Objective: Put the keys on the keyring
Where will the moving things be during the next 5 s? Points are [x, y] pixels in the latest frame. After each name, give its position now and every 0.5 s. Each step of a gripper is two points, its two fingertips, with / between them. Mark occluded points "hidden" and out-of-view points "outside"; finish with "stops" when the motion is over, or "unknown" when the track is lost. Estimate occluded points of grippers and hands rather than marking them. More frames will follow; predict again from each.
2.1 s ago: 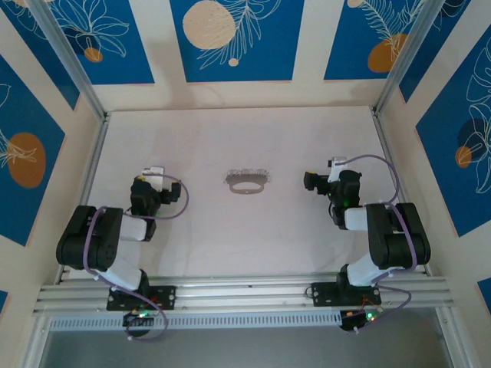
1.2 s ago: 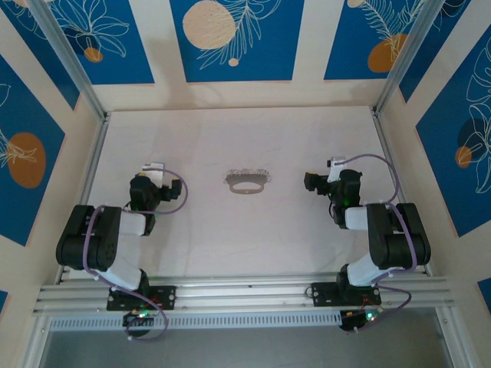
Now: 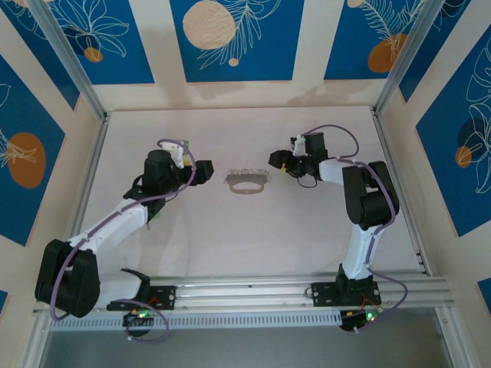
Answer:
robot's left gripper: [191, 163]/[211, 163] [197, 164]/[217, 164] [199, 164]/[219, 164] [199, 163]/[219, 163] [200, 163]/[219, 163] [200, 163]/[220, 163] [203, 163]/[222, 163] stops
robot's right gripper: [269, 161]/[279, 166] [261, 168]/[270, 173] [261, 170]/[270, 174] [253, 178]/[261, 181] [269, 179]/[279, 181] [268, 177]/[275, 178] [265, 176]/[271, 177] [266, 174]/[272, 175] [264, 174]/[271, 175] [262, 177]/[268, 178] [264, 179]/[268, 179]

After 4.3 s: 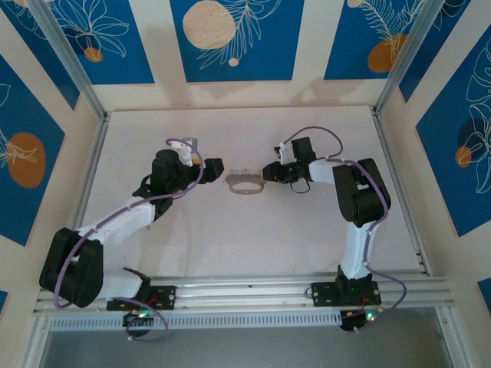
robot's left gripper: [203, 160]/[222, 161] [204, 160]/[223, 160] [204, 160]/[223, 160] [205, 159]/[223, 160] [205, 159]/[224, 159] [204, 156]/[223, 158] [219, 151]/[229, 156] [243, 152]/[245, 155] [248, 158]/[250, 161] [251, 160]/[253, 163] [253, 160]/[254, 161]
robot's right gripper: [262, 175]/[267, 176] [264, 178]/[268, 179] [266, 179]/[269, 179] [269, 178]/[271, 178] [269, 177]/[269, 177] [271, 156]/[271, 156] [267, 158]/[268, 157] [258, 162]/[258, 162] stops

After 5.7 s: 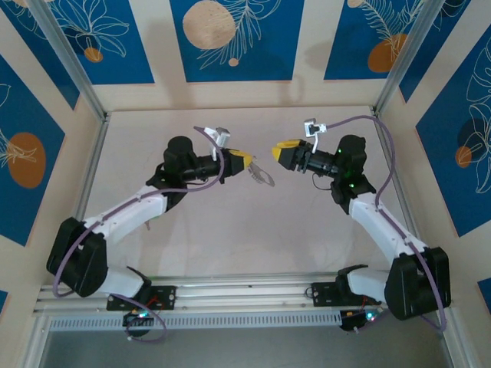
metal keyring holder with rings: [260, 173] [240, 180] [241, 180] [246, 176] [251, 172] [252, 168] [252, 167] [249, 168] [250, 166] [252, 169] [256, 172]
robot's left gripper: [251, 158]/[251, 158] [245, 156]/[245, 156] [246, 157]/[246, 157] [247, 157]/[247, 157] [231, 140]/[240, 152] [236, 142]/[242, 149] [240, 141]/[245, 148] [246, 141]/[248, 145] [248, 143]/[248, 143] [253, 146]/[253, 146] [254, 152]/[254, 152]
robot's right gripper: [272, 149]/[277, 145] [261, 164]/[264, 158] [251, 162]/[253, 157] [249, 159]/[249, 158] [256, 153]/[256, 152] [253, 148]/[254, 148] [252, 146]/[252, 146] [252, 145]/[252, 145] [250, 145]/[250, 144] [271, 140]/[274, 134] [268, 155]/[269, 147]

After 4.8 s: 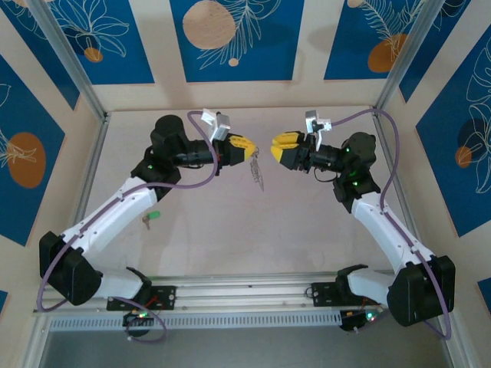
metal keyring holder with rings: [257, 169] [255, 176] [250, 179] [252, 171] [256, 165] [256, 165] [254, 166] [255, 166] [259, 166] [254, 178] [255, 185]
robot's left gripper: [255, 148]/[255, 148] [255, 155]/[255, 155] [254, 153]/[254, 153] [234, 135]/[243, 148] [243, 134]/[246, 139] [246, 134]/[247, 141] [252, 140]/[253, 145] [255, 143]/[255, 145] [258, 147]/[258, 147] [256, 157]/[256, 157] [255, 166]/[255, 166]
robot's right gripper: [271, 148]/[273, 140] [261, 159]/[261, 152] [255, 156]/[255, 155] [257, 151]/[258, 151] [259, 145]/[259, 145] [258, 145]/[258, 144] [258, 145]/[258, 144] [258, 145]/[258, 144] [272, 145]/[275, 138] [272, 160]/[273, 152] [261, 163]/[261, 157]

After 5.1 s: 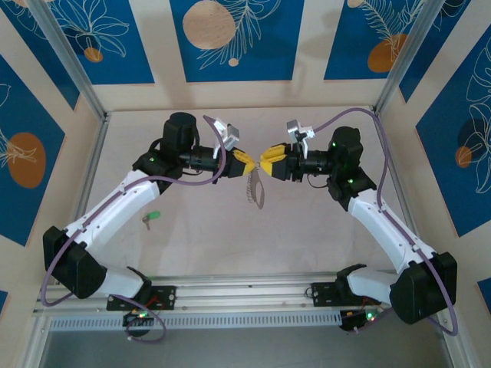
metal keyring holder with rings: [255, 186] [257, 182] [254, 179] [259, 172] [259, 169] [258, 168] [258, 168] [258, 170] [258, 171] [258, 170] [250, 166]
robot's left gripper: [255, 166]/[255, 166] [255, 164]/[255, 164] [240, 141]/[246, 155] [241, 148]/[247, 158] [249, 142]/[252, 150] [252, 142]/[253, 148] [254, 144]/[255, 149] [255, 145]/[255, 148] [257, 147]/[257, 147] [258, 150]/[258, 150] [246, 149]/[246, 149]
robot's right gripper: [261, 164]/[261, 157] [257, 162]/[257, 161] [258, 160]/[258, 159] [264, 149]/[264, 149] [264, 149]/[264, 148] [264, 148]/[264, 148] [262, 148]/[262, 148] [261, 149]/[261, 149] [261, 148]/[261, 148] [265, 148]/[268, 142] [288, 159]/[294, 156]

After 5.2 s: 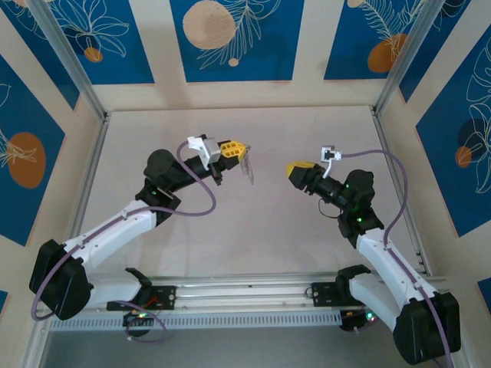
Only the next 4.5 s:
metal keyring holder with rings: [247, 165] [245, 174] [253, 181] [258, 177] [257, 178] [262, 169] [262, 172] [259, 177] [257, 175] [258, 170]
robot's left gripper: [245, 147]/[245, 147] [250, 147]/[250, 148] [257, 156]/[257, 156] [259, 157]/[259, 157] [259, 154]/[260, 156] [250, 147]/[253, 158] [255, 144]/[257, 154] [257, 146]/[258, 153] [257, 149]/[258, 153] [260, 152]/[260, 152]
robot's right gripper: [287, 165]/[293, 163] [280, 165]/[286, 160] [269, 160]/[271, 151] [262, 160]/[263, 153] [262, 156]/[262, 156] [267, 149]/[267, 149] [264, 152]/[264, 151] stops

